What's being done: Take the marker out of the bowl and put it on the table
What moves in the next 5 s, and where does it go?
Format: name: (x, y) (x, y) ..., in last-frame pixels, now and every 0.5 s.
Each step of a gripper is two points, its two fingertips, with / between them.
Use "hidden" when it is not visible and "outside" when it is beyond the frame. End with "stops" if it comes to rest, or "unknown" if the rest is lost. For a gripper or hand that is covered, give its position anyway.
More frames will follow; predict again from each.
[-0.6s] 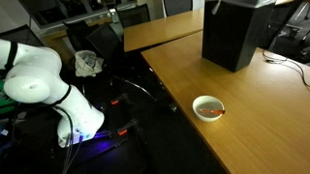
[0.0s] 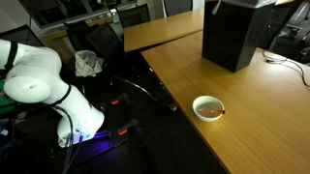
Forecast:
orange marker: (212, 111) (212, 111) (212, 111) (212, 111) (212, 111) (212, 111) (212, 111) (212, 111) (216, 101) (219, 92) (219, 84)
gripper: (118, 23)/(118, 23) (155, 42)/(144, 42) (185, 61)/(167, 64) (189, 64)/(170, 68) (196, 74)/(176, 77) (210, 87)/(192, 93) (214, 98)/(201, 103) (216, 106)/(206, 110) (216, 111)/(213, 112) (219, 106)/(218, 107) (219, 82)/(217, 83)

